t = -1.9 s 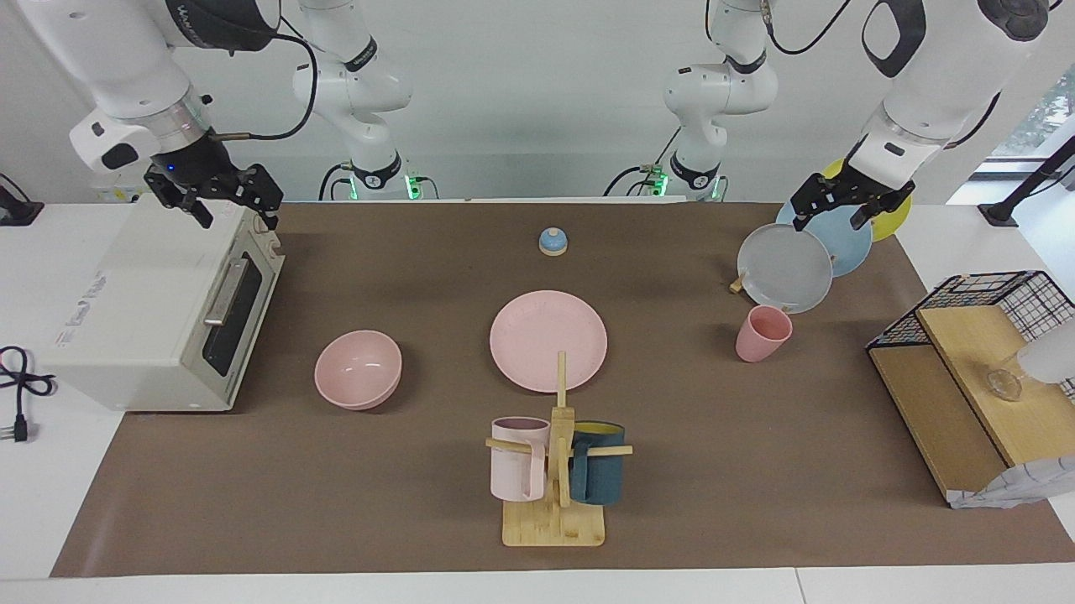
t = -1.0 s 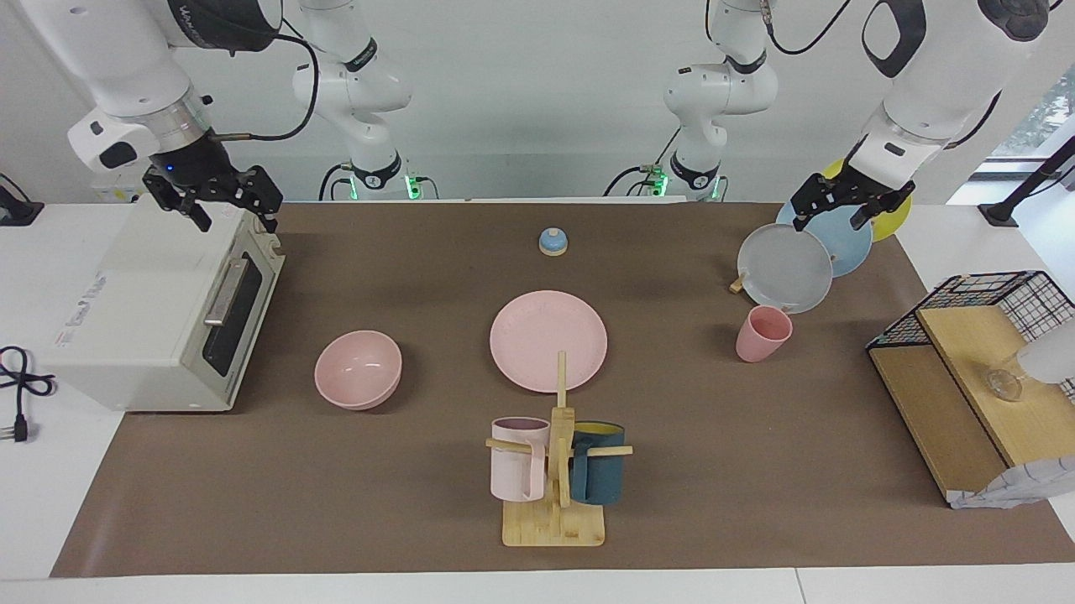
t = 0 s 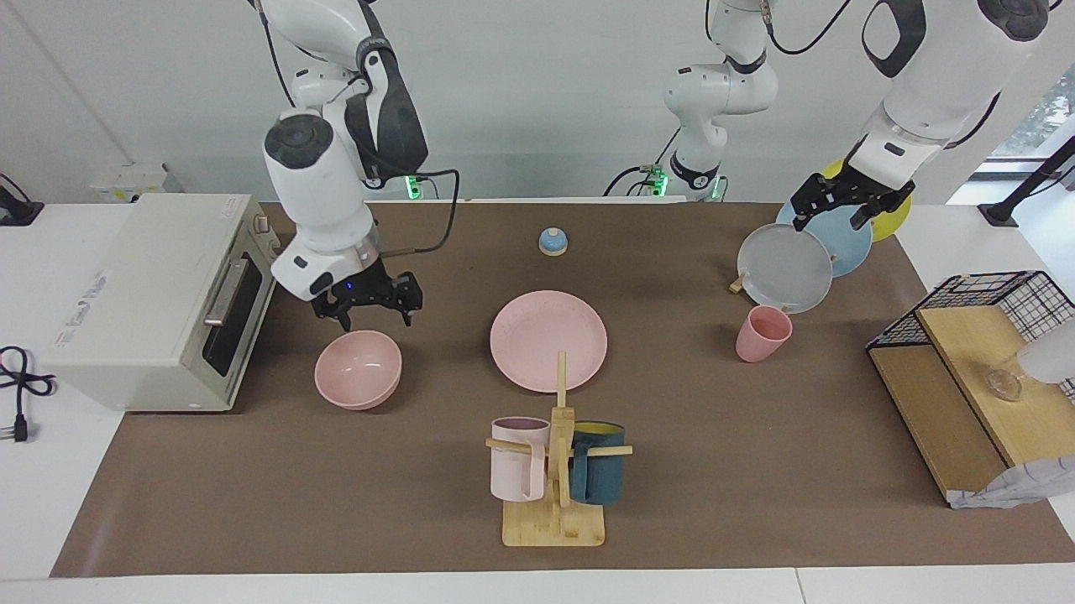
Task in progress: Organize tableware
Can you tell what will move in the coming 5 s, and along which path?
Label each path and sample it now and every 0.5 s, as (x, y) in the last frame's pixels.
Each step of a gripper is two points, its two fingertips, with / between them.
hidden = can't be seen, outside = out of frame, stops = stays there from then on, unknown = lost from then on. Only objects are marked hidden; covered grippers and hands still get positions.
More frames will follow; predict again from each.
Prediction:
pink bowl: (358, 369) (358, 369) (358, 369) (359, 368) (435, 331) (508, 319) (537, 322) (542, 323) stops
pink cup: (763, 334) (763, 334) (763, 334) (763, 334) (763, 334) (763, 334) (763, 334) (763, 334) (762, 334) (764, 330) (754, 311)
robot's left gripper: (801, 227)/(854, 225) (801, 227)/(854, 225) (799, 227)/(852, 225) (798, 227)/(851, 225) (800, 229)/(854, 228) (779, 291)/(828, 287) (738, 335)/(781, 326) (727, 333)/(769, 324) (734, 331)/(751, 328) (747, 329)/(749, 329) (747, 298)/(750, 298)
robot's right gripper: (358, 342)/(411, 338) (378, 357)/(424, 352) (392, 361)/(418, 358) (398, 361)/(400, 361) (470, 331)/(472, 330) (559, 322)/(561, 322) (579, 321)/(581, 321) (579, 322)/(581, 322) (577, 324)/(581, 324) (568, 326)/(595, 324) (474, 316)/(522, 319)

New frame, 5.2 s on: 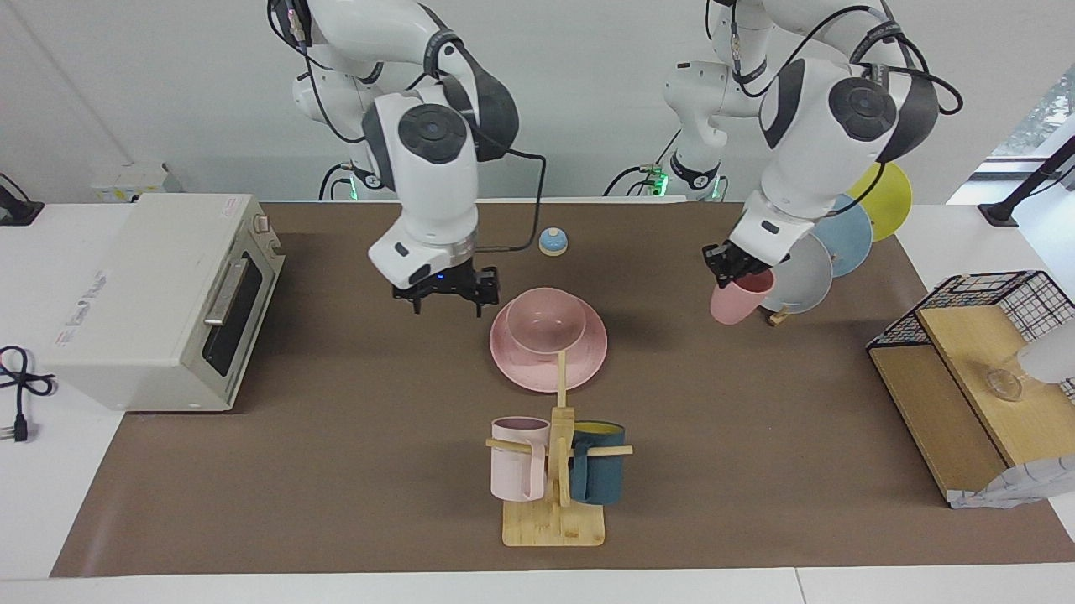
pink cup: (741, 295) (661, 297) (581, 298) (549, 308) stops
robot's left gripper: (698, 281)/(701, 280) (576, 276)/(579, 275) (523, 290)/(525, 290) (527, 308)/(529, 308) (530, 317)/(533, 316) (528, 320)/(531, 319) (519, 325)/(550, 315) (571, 283)/(620, 271) (750, 251)/(800, 245) (771, 246)/(822, 242) (790, 209)/(844, 203)
robot's right gripper: (396, 305)/(453, 308) (300, 251)/(361, 251) (273, 238)/(333, 238) (257, 232)/(316, 235) (256, 233)/(314, 235) (252, 233)/(310, 236) (245, 230)/(305, 233) (236, 230)/(295, 234) (222, 229)/(281, 233) (215, 227)/(275, 231) (212, 225)/(273, 229)

